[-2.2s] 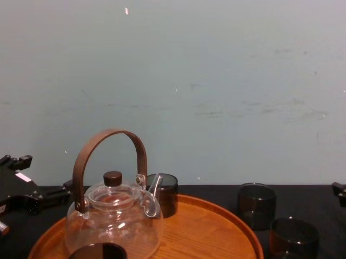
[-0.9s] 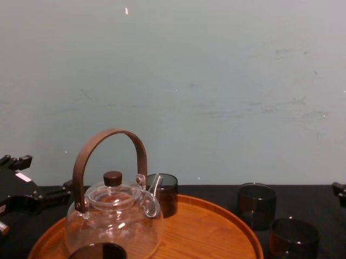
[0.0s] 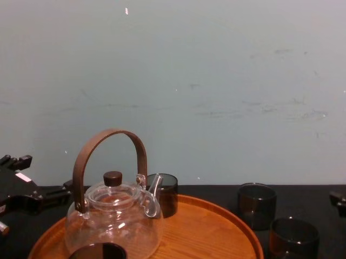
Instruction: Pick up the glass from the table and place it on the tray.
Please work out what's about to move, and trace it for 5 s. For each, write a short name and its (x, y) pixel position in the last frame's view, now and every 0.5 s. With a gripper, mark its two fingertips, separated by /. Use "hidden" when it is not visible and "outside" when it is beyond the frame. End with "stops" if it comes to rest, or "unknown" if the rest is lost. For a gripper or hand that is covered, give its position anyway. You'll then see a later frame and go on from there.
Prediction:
smoky dark glass cup: (294, 245) (294, 245) (294, 245) (294, 245) (294, 245) (294, 244) (293, 243) (293, 242) (293, 242) (295, 237) (302, 222)
right gripper: (332, 198)/(345, 183) (334, 218)/(345, 199) (332, 249)/(345, 222) (316, 258)/(341, 233) (294, 258)/(328, 234) (281, 257)/(317, 232) (277, 255)/(311, 231) (273, 252)/(304, 229) (272, 251)/(302, 229) (276, 243)/(303, 222) (284, 225)/(308, 207)

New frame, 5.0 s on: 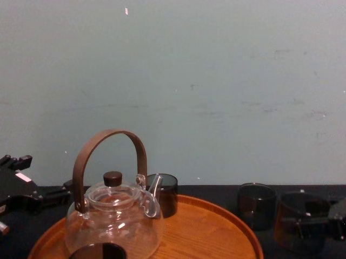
smoky dark glass cup: (302, 222) (279, 204) (255, 190) (230, 192) (215, 198) (209, 208) (206, 219) (207, 222) (207, 225) stops
right gripper: (284, 225)/(308, 207) (261, 208)/(286, 190) (238, 195)/(263, 176) (211, 196)/(237, 176) (196, 204)/(222, 183) (190, 215)/(216, 193) (187, 225)/(213, 204) (188, 228)/(214, 207) (188, 229)/(215, 207) (188, 229)/(215, 207) (192, 230)/(219, 207)

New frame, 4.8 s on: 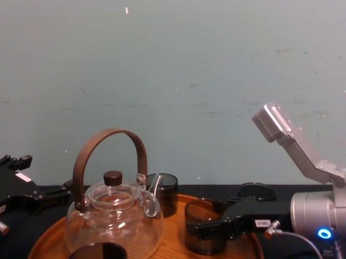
right gripper: (188, 229)/(215, 207) (199, 231)/(224, 208) (236, 232)/(260, 208) (269, 232)/(293, 210) (290, 224)/(316, 206) (288, 213)/(314, 198) (273, 208)/(299, 195) (260, 203)/(286, 191) (252, 200)/(278, 188) (247, 198)/(274, 187) (243, 200)/(270, 188)

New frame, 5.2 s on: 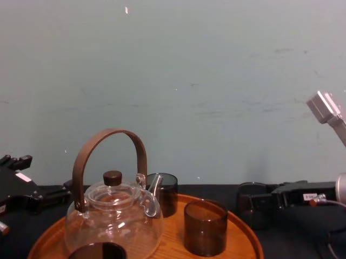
smoky dark glass cup: (255, 206) (255, 206) (254, 206) (256, 205) (265, 206) (278, 220) (263, 237) (230, 244) (203, 250) (190, 254) (187, 255)
right gripper: (242, 201)/(268, 189) (240, 202)/(266, 190) (241, 201)/(263, 190) (243, 200)/(266, 189) (254, 201)/(277, 189) (268, 215)/(291, 200) (253, 234)/(274, 214) (218, 242)/(240, 218) (191, 248)/(213, 223) (178, 253)/(200, 228) (175, 256)/(198, 231)

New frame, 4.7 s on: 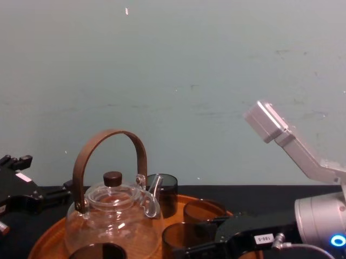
right gripper: (175, 255)/(197, 229) (176, 257)/(199, 232) (177, 258)/(202, 234) (180, 258)/(205, 232) (201, 258)/(220, 237) (234, 258)/(252, 237) (272, 243)/(292, 219) (288, 209)/(312, 194) (281, 200)/(307, 188) (282, 178)/(311, 169) (281, 183)/(310, 174)

